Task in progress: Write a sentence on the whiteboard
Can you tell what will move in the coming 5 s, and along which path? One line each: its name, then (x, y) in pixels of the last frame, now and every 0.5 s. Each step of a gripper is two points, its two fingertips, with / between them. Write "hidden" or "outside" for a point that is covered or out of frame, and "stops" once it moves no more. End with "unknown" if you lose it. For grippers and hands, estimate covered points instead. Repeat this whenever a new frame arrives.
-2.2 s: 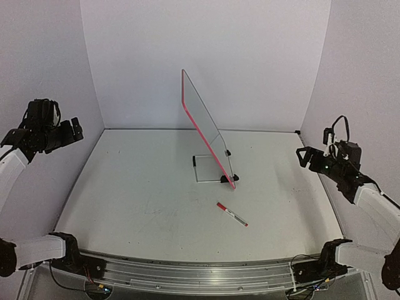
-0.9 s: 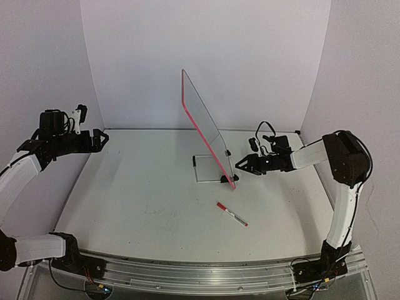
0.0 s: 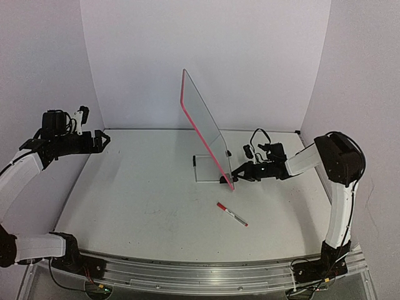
red-framed whiteboard: (206, 128) (204, 132) (204, 134) (204, 134) (203, 134) (203, 134) (199, 135) (194, 140) stops
right gripper: (232, 174)/(233, 172) (224, 185)/(224, 182) (220, 195)/(220, 192) (219, 200)/(219, 196) (216, 200)/(216, 196) (209, 200)/(210, 196) (187, 206)/(193, 202) (163, 218)/(177, 213) (181, 232)/(183, 220) (211, 229)/(206, 217) (235, 220)/(232, 211)

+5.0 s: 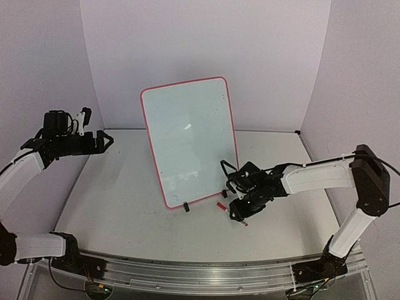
white marker pen: (234, 215) (234, 215) (225, 207) (207, 200) (188, 197) (191, 193) (193, 179) (195, 152) (195, 148) stops
red marker cap: (221, 206) (222, 205) (212, 194) (191, 186) (171, 184) (173, 179) (172, 169) (169, 146) (168, 143) stops
left gripper: (113, 141)/(108, 135) (115, 142)/(110, 136) (129, 150)/(125, 145) (154, 165)/(152, 160) (179, 179)/(178, 175) (181, 182)/(181, 179) (180, 172)/(180, 168) (178, 149)/(177, 145) (178, 145)/(177, 142) (179, 145)/(179, 142) (181, 146)/(180, 142)
right gripper: (235, 220)/(231, 211) (234, 220)/(235, 214) (226, 211)/(228, 207) (208, 205)/(211, 201) (190, 202)/(193, 198) (192, 200)/(196, 194) (192, 191)/(201, 183) (192, 165)/(201, 160) (192, 155)/(196, 149) (191, 150)/(193, 144) (191, 150)/(192, 144)

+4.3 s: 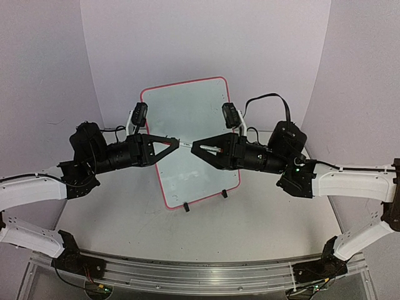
white marker pen: (196, 147) (197, 148) (198, 149) (200, 153) (208, 156) (223, 158) (231, 161) (230, 166) (229, 165) (212, 143) (194, 121)
red marker cap: (169, 143) (171, 144) (172, 145) (173, 149) (164, 164) (146, 187) (136, 211) (143, 214) (148, 215) stops
left gripper: (179, 145)/(179, 141) (180, 146)/(180, 142) (182, 147)/(181, 143) (182, 151)/(182, 147) (173, 166)/(172, 162) (154, 189)/(153, 186) (143, 213)/(142, 210) (148, 213)/(145, 207) (149, 191)/(138, 176) (143, 145)/(133, 132) (150, 130)/(148, 126)
right gripper: (191, 151)/(194, 144) (191, 150)/(193, 144) (191, 149)/(192, 145) (191, 153)/(192, 149) (201, 156)/(201, 153) (217, 158)/(218, 155) (227, 162)/(227, 158) (225, 167)/(226, 163) (225, 166)/(225, 163) (207, 145)/(208, 141) (189, 121)/(190, 118)

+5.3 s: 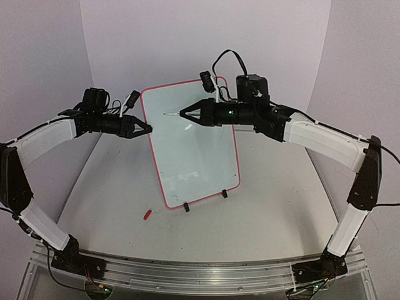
white marker pen: (184, 114) (177, 111) (172, 109) (168, 104) (166, 102) (165, 113) (166, 116) (166, 108) (166, 109) stops
right gripper: (180, 115)/(181, 112) (173, 111)/(174, 108) (168, 110)/(169, 107) (164, 104)/(164, 101) (162, 103)/(162, 100) (161, 114)/(162, 111) (162, 116)/(163, 113) (162, 108)/(163, 105) (161, 110)/(162, 106) stops

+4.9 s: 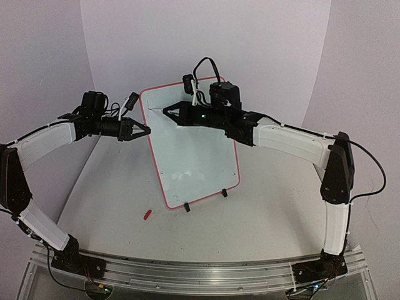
white marker pen: (166, 111) (169, 109) (170, 103) (167, 101) (167, 105) (169, 114) (172, 117) (175, 110) (176, 107) (176, 110) (179, 112)
right gripper: (162, 112)/(163, 109) (165, 109)/(166, 106) (166, 103)/(167, 101) (164, 101)/(164, 98) (163, 106)/(164, 103) (166, 115)/(166, 112) (168, 118)/(169, 115) (172, 110)/(172, 107) (172, 107)/(173, 104) (173, 111)/(174, 108) (176, 113)/(177, 110)

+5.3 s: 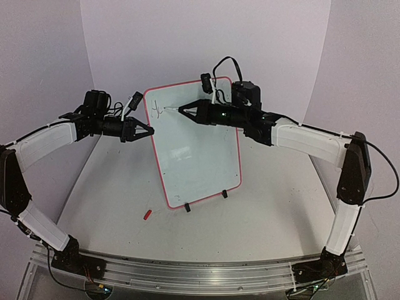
white marker pen: (181, 110) (181, 104) (180, 106) (179, 107) (178, 113) (181, 112) (181, 108) (182, 107) (184, 111) (186, 108) (187, 105)

